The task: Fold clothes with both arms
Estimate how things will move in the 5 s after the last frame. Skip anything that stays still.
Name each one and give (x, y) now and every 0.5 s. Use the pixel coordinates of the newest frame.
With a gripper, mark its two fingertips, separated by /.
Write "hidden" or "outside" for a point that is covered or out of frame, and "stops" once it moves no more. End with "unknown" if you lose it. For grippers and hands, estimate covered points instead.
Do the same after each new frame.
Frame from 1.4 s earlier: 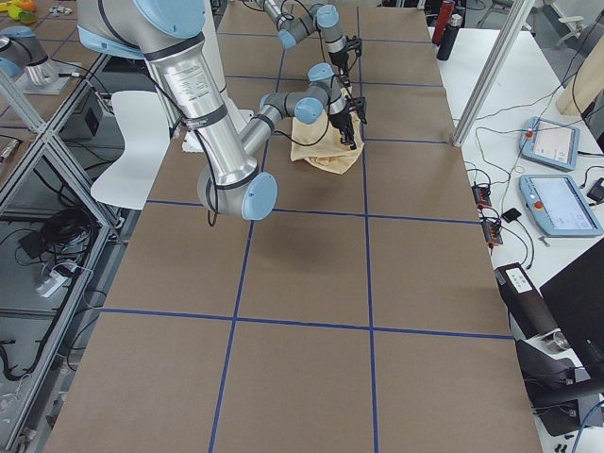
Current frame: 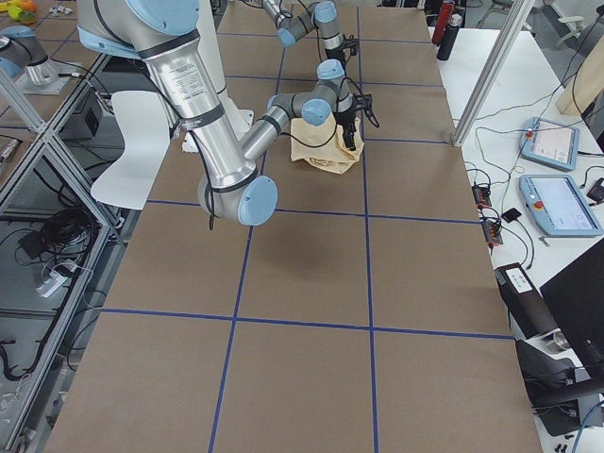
pale yellow shirt: (327, 138) (327, 138) (327, 138) (327, 138) (327, 138) (336, 128) (346, 117) (357, 114) (364, 114) stops
robot's left gripper: (346, 80)/(342, 91) (324, 91)/(320, 99) (307, 98)/(303, 106) (303, 103)/(301, 107) (302, 104)/(302, 104) (318, 95)/(318, 95) (357, 83)/(357, 83) (397, 92)/(397, 92) (407, 89)/(406, 92) (402, 70)/(398, 82) (399, 68)/(394, 79)
robot's right gripper: (354, 133)/(353, 150) (346, 136)/(346, 154) (346, 136)/(346, 155) (346, 136)/(346, 154) (345, 137)/(346, 155) (345, 137)/(345, 155) (344, 137)/(345, 155) (344, 137)/(344, 155) (343, 135)/(343, 153) (351, 122)/(348, 139) (350, 122)/(347, 135)

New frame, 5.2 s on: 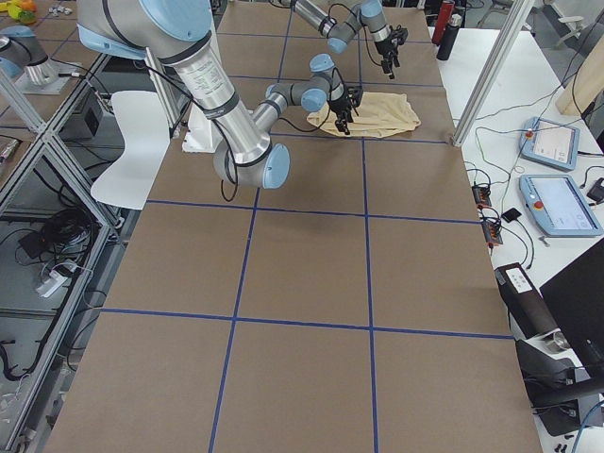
pale yellow shirt: (364, 114) (364, 114) (364, 114) (364, 114) (360, 119) (356, 123) (351, 127) (346, 132) stops
robot's right gripper: (351, 123)/(348, 134) (347, 127)/(346, 135) (346, 131)/(344, 137) (346, 133)/(345, 136) (345, 135)/(345, 135) (341, 140)/(341, 140) (328, 147)/(328, 147) (321, 151)/(321, 151) (321, 142)/(320, 148) (325, 124)/(323, 138) (327, 132)/(327, 140)

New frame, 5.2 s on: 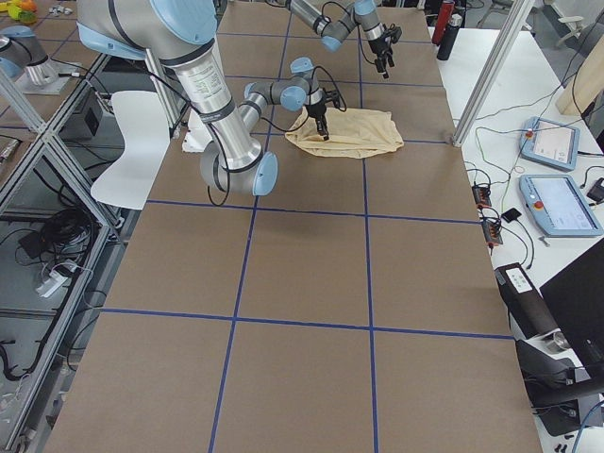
robot's left gripper: (393, 68)/(388, 78) (393, 68)/(387, 79) (393, 68)/(387, 79) (391, 70)/(386, 81) (391, 71)/(386, 81) (391, 71)/(385, 81) (391, 71)/(385, 81) (390, 71)/(385, 82) (390, 71)/(385, 81) (379, 72)/(374, 80) (339, 85)/(334, 90)
robot's right gripper: (327, 137)/(327, 140) (326, 139)/(326, 139) (327, 144)/(327, 144) (324, 157)/(324, 157) (323, 145)/(324, 155) (313, 138)/(313, 151) (312, 142)/(311, 148) (311, 150)/(311, 150) (309, 152)/(309, 154) (308, 133)/(307, 146) (307, 131)/(306, 147)

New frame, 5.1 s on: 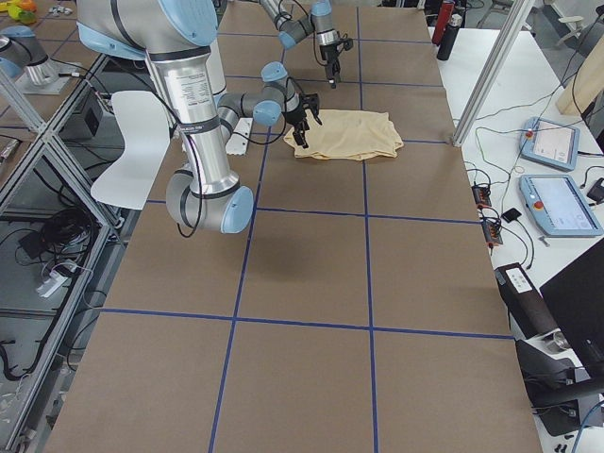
robot's left gripper: (335, 86)/(331, 92) (313, 101)/(311, 107) (305, 109)/(304, 114) (304, 111)/(304, 115) stops

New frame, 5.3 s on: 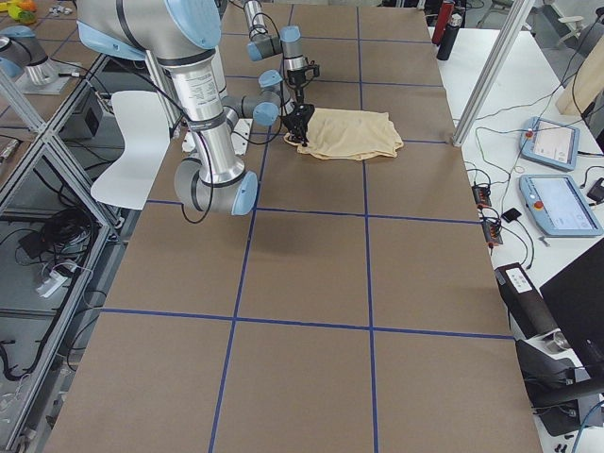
pale yellow shirt: (343, 133) (335, 132) (327, 132) (318, 131) (318, 132) (317, 132) (324, 133) (330, 133) (333, 134) stops
robot's left gripper: (304, 115)/(304, 115) (304, 115)/(304, 115) (301, 111)/(301, 111) (279, 103)/(279, 103) (270, 97)/(270, 98) (287, 99)/(286, 100) (307, 93)/(307, 93) (330, 97)/(330, 97) (339, 104)/(339, 104) stops
robot's right gripper: (307, 144)/(306, 146) (307, 145)/(307, 145) (299, 139)/(299, 140) (277, 129)/(277, 129) (278, 127)/(278, 127) (295, 127)/(295, 127) (313, 124)/(313, 124) (329, 125)/(329, 126) (340, 126)/(339, 126) (346, 130)/(346, 130) (351, 130)/(351, 132)

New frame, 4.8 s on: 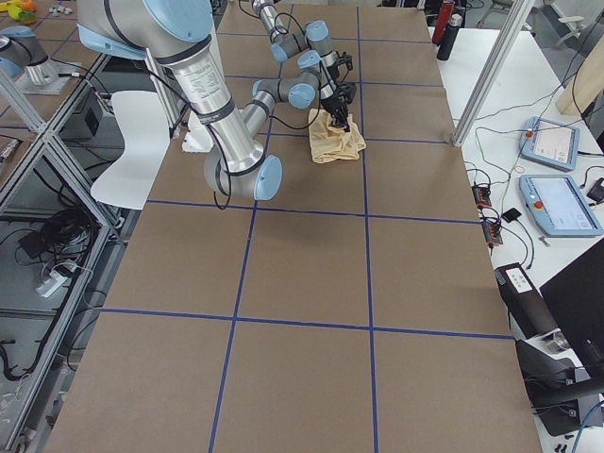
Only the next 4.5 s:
robot's left gripper: (341, 107)/(341, 107) (344, 96)/(342, 104) (347, 87)/(344, 96) (348, 87)/(344, 95) (348, 86)/(344, 95) (348, 86)/(344, 94) (346, 82)/(342, 90) (341, 58)/(335, 68) (343, 28)/(338, 38) (343, 2)/(338, 12)
robot's right gripper: (348, 131)/(348, 131) (353, 122)/(351, 130) (341, 114)/(337, 129) (333, 129)/(331, 134) (355, 133)/(355, 133) (374, 137)/(374, 137) (376, 129)/(376, 133) (366, 127)/(364, 142) (348, 159)/(350, 178) (329, 234)/(335, 261)

